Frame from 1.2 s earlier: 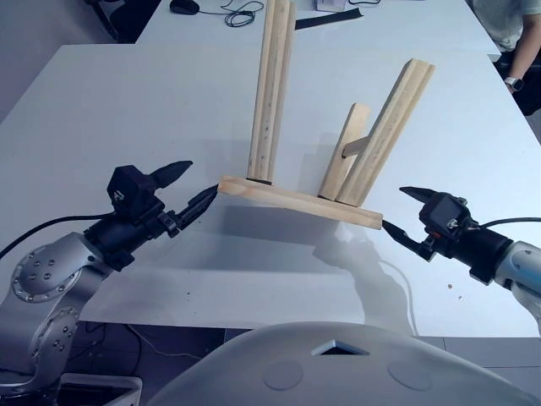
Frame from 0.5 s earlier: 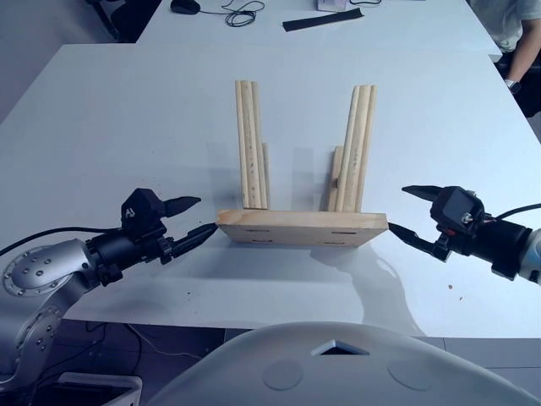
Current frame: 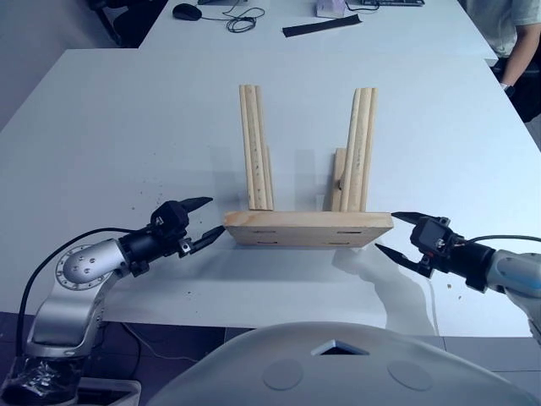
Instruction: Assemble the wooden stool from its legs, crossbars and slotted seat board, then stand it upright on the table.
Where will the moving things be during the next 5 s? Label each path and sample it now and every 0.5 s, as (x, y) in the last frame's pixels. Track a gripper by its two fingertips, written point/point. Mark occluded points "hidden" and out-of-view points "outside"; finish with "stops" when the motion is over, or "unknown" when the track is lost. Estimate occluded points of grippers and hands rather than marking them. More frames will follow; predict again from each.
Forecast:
wooden stool: (307, 187) (305, 185) (298, 175) (286, 155) (298, 183) (298, 183) (295, 187) (292, 186) (285, 171) (281, 140) (273, 85)
left gripper: (213, 199)/(226, 227) (224, 221)/(244, 246) (221, 212)/(253, 236) (221, 195)/(246, 219) (242, 149)/(252, 178) (241, 210)/(253, 237) (235, 242)/(251, 264) (230, 233)/(251, 250) (231, 216)/(252, 232) (230, 188)/(249, 198) (201, 74)/(214, 58)
right gripper: (391, 214)/(374, 244) (387, 214)/(366, 243) (382, 211)/(361, 239) (400, 173)/(375, 202) (390, 109)/(368, 173) (384, 153)/(366, 196) (376, 192)/(363, 225) (377, 203)/(361, 236) (385, 186)/(365, 216) (407, 138)/(384, 168) (423, 84)/(396, 120)

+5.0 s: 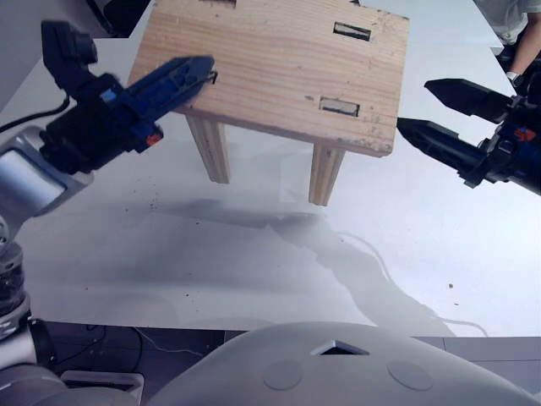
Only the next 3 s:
wooden stool: (273, 85) (278, 124) (283, 126) (287, 129) (292, 131) stops
left gripper: (201, 74)/(214, 58) (214, 125)/(226, 114) (205, 145)/(219, 141) (196, 165)/(213, 168) (187, 184)/(206, 195) (196, 150)/(216, 156) (205, 116)/(225, 118)
right gripper: (423, 84)/(396, 120) (407, 112)/(380, 147) (405, 145)/(382, 177) (404, 179)/(383, 206) (403, 213)/(384, 236) (399, 152)/(380, 167) (395, 91)/(375, 98)

